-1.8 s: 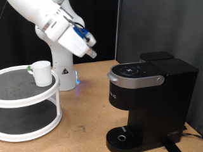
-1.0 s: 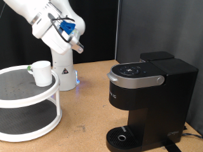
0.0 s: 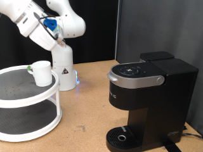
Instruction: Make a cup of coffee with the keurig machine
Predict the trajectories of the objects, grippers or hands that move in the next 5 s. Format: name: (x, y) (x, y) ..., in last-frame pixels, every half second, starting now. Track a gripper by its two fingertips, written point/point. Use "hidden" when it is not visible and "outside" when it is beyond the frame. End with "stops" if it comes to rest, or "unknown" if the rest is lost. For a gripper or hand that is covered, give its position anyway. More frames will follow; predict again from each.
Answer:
robot gripper: (64, 45)/(65, 43) (55, 40)/(56, 38) (42, 38)/(43, 36) (32, 37)/(33, 35) (25, 39)/(28, 37) (27, 51)/(30, 48) (28, 61)/(32, 58) (25, 64)/(33, 58) (25, 69)/(35, 61) (26, 71)/(35, 63) (28, 70)/(33, 65)

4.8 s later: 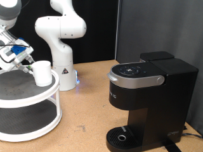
white mug with green-taped handle: (42, 73) (43, 71) (43, 68) (43, 65) (51, 65) (61, 71) (69, 79) (78, 88) (85, 101) (91, 113) (98, 116)
white two-tier round rack: (25, 103) (25, 103) (25, 103) (25, 103) (25, 103) (25, 103) (25, 103) (25, 103) (25, 103) (27, 103) (30, 105)
robot gripper: (27, 71)/(34, 64) (29, 69)/(32, 66) (29, 66)/(32, 63) (30, 64)/(32, 60) (38, 64)/(40, 61) (46, 69)/(49, 66) (55, 77)/(57, 74) (64, 85)/(66, 81) (71, 97)/(73, 94) (77, 110)/(79, 106) (83, 113)/(85, 109)

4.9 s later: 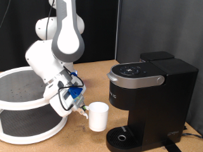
white mug with green-taped handle: (97, 116) (101, 115) (102, 115) (108, 118) (115, 122) (120, 125) (122, 125) stops
white two-tier round rack: (30, 104) (30, 105) (30, 105) (30, 105) (30, 105) (30, 105) (30, 105) (28, 104) (25, 104) (23, 103) (23, 103)
robot gripper: (83, 113)/(85, 109) (86, 112)/(88, 108) (88, 112)/(90, 108) (95, 116)/(96, 112) (101, 120)/(103, 115) (104, 123)/(106, 117) (102, 127)/(105, 116) (96, 124)/(100, 112) (88, 120)/(93, 107) (81, 114)/(87, 101) (84, 97)/(89, 85)

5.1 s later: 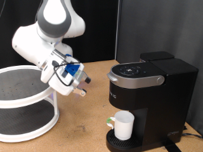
robot gripper: (85, 94)/(89, 81) (84, 77)/(88, 66) (82, 63)/(88, 55) (97, 54)/(98, 48) (109, 46)/(105, 43) (121, 34)/(110, 33) (136, 25)/(120, 25) (144, 31)/(126, 30) (142, 48)/(125, 47) (134, 62)/(126, 60) (134, 68)/(130, 67)

